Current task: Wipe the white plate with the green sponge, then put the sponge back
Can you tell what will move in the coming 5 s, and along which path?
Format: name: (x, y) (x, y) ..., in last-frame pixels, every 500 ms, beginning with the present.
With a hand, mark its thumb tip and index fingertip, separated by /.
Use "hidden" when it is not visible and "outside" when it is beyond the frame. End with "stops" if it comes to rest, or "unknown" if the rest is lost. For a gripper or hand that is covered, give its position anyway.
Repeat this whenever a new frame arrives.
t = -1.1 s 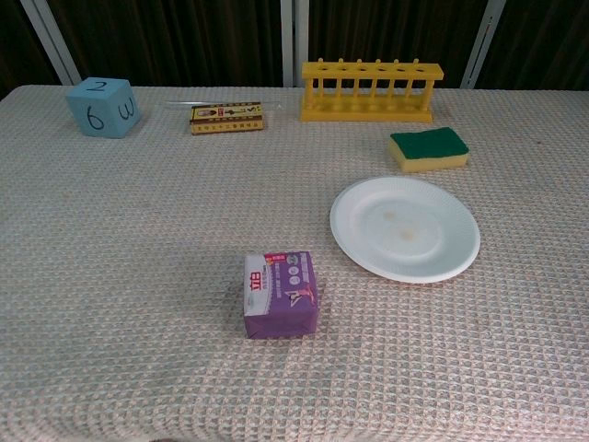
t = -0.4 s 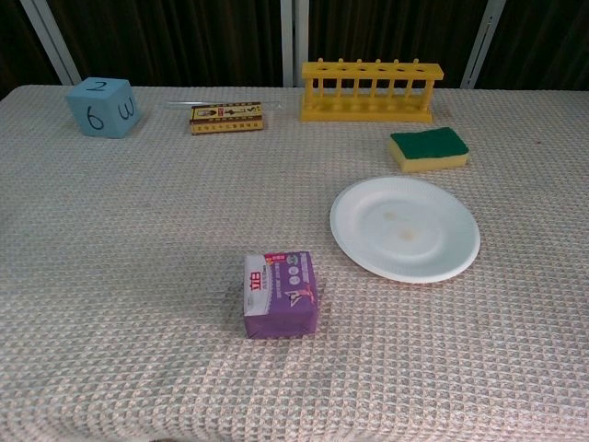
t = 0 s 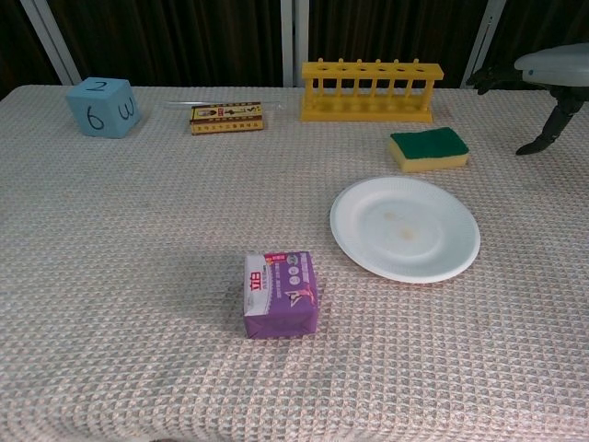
green and yellow sponge: (428, 149) (428, 149) (427, 143) (430, 118) (433, 186) (420, 202) (415, 201) (414, 206) (405, 215) (416, 204) (404, 226)
five-fingered robot hand: (517, 153)/(479, 93) (465, 162)/(439, 123) (443, 154)/(421, 128) (450, 128)/(420, 102) (459, 186)/(417, 171) (441, 199)/(400, 189) (438, 196)/(397, 187) (439, 201)/(397, 192) (431, 209)/(387, 200) (440, 197)/(397, 189) (430, 217)/(384, 210)

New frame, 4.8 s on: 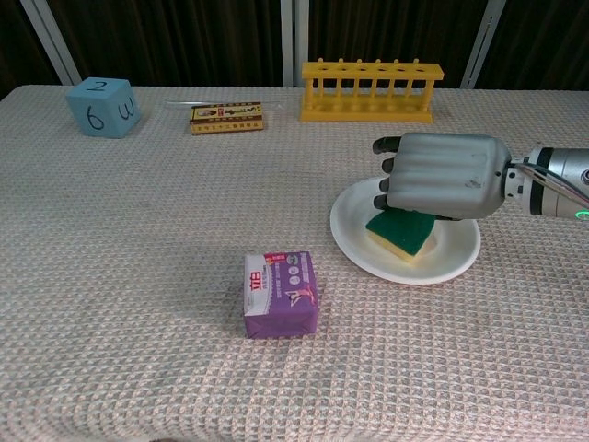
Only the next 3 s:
green and yellow sponge: (406, 226) (401, 227) (429, 221) (391, 191) (414, 172) (393, 130) (394, 142)
five-fingered robot hand: (432, 216)/(386, 209) (426, 218)/(380, 213) (454, 213)/(408, 205) (416, 182)/(371, 176) (441, 168)/(394, 154) (411, 140)/(378, 112) (422, 168)/(362, 111)

